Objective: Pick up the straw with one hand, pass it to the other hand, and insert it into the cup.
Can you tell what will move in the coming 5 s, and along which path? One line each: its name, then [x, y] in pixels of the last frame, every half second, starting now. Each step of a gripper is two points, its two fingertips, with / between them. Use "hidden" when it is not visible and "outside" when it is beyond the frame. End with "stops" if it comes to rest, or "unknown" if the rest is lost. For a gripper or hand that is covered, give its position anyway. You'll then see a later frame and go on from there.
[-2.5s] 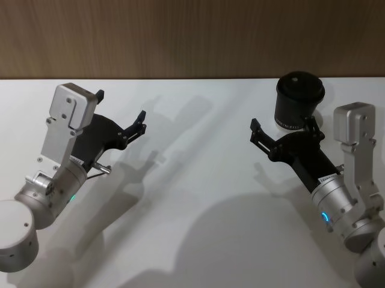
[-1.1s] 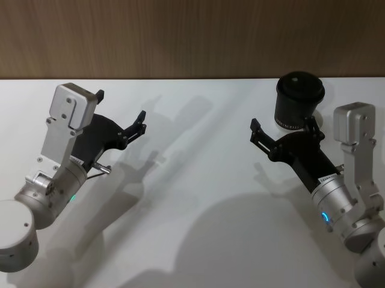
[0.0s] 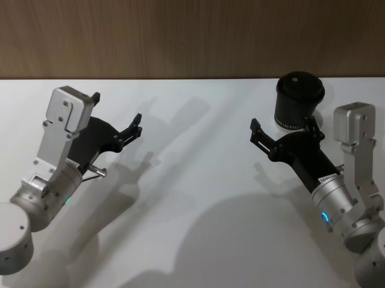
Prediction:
robot's left gripper: [98, 95]/[138, 116] [79, 99]/[120, 120] [58, 104]/[101, 121] [43, 119]/[87, 129] [36, 135]/[79, 139] [35, 139]/[78, 140] [35, 143]/[77, 144] [40, 146]/[82, 149] [43, 151]/[84, 151] stops

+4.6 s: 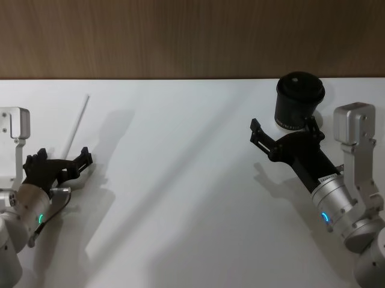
robot's left gripper: [44, 151]/[85, 151] [46, 151]/[84, 151] [50, 151]/[81, 151] [52, 151]/[80, 151] [54, 151]/[78, 152] [56, 151]/[76, 152] [58, 152]/[74, 152] [60, 152]/[71, 152] [64, 153]/[68, 153] [64, 153]/[66, 153] [66, 150]/[68, 150]

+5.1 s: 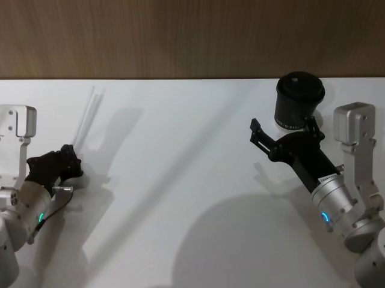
white straw: [78, 127] [91, 102] [115, 75] [146, 57] [170, 47] [177, 45] [179, 45] stops
robot's left gripper: [67, 148]/[69, 148] [75, 127]/[76, 128] [92, 106]/[93, 107] [116, 90]/[117, 91] [135, 84]/[136, 85] [141, 82]/[142, 83] stops
robot's right gripper: [255, 122]/[295, 110] [255, 122]/[295, 111] [255, 122]/[295, 110] [255, 122]/[295, 110] [255, 121]/[295, 110] [255, 121]/[295, 110] [261, 101]/[300, 94] [261, 86]/[294, 85] [255, 64]/[278, 72] [246, 52]/[267, 65] [227, 52]/[249, 65]

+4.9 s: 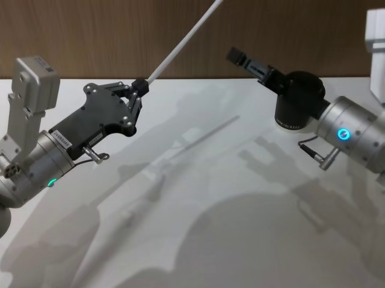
white straw: [180, 45] [180, 45] [180, 45] [180, 45] [180, 45] [180, 45] [180, 45] [183, 48] [184, 51] [186, 55] [195, 59]
robot's left gripper: [144, 81]/[145, 82] [144, 81]/[145, 82] [144, 81]/[145, 82] [144, 81]/[145, 82] [144, 81]/[145, 82] [144, 81]/[145, 82] [144, 81]/[145, 82] [144, 81]/[145, 82] [144, 81]/[145, 82] [144, 81]/[145, 82] [140, 73]/[154, 86]
robot's right gripper: [230, 53]/[252, 66] [213, 41]/[237, 53] [207, 26]/[231, 38] [208, 9]/[233, 21] [202, 7]/[227, 20] [197, 7]/[221, 21] [195, 7]/[216, 19] [200, 10]/[209, 16] [205, 14]/[207, 15] stops

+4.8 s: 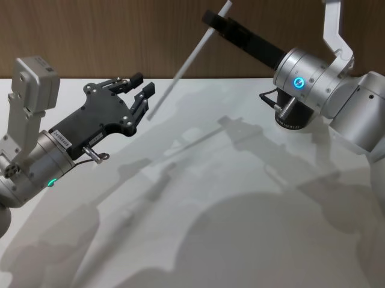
white straw: [189, 60] [204, 58] [219, 55] [254, 39] [289, 22] [305, 16] [309, 20] [312, 25] [310, 25] [306, 29] [291, 68]
robot's left gripper: [142, 76]/[151, 84] [135, 68]/[161, 90] [129, 64]/[165, 96] stops
robot's right gripper: [206, 14]/[207, 15] [207, 14]/[208, 14] [220, 11]/[221, 11] outside outside outside outside outside outside outside outside

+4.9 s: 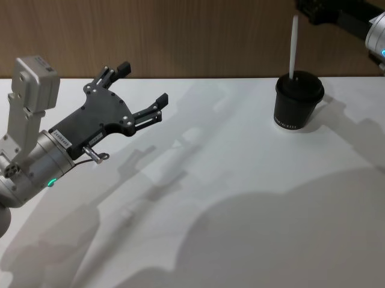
robot's left gripper: [129, 64]/[165, 96] [129, 64]/[166, 95] [138, 52]/[175, 80] [134, 32]/[176, 58] [126, 20]/[169, 45] [138, 12]/[180, 42] [151, 6]/[191, 38] [156, 3]/[196, 35] stops
robot's right gripper: outside outside outside [268, 13]/outside [261, 31]/[299, 5] [257, 44]/[294, 22] [255, 46]/[293, 26] stops

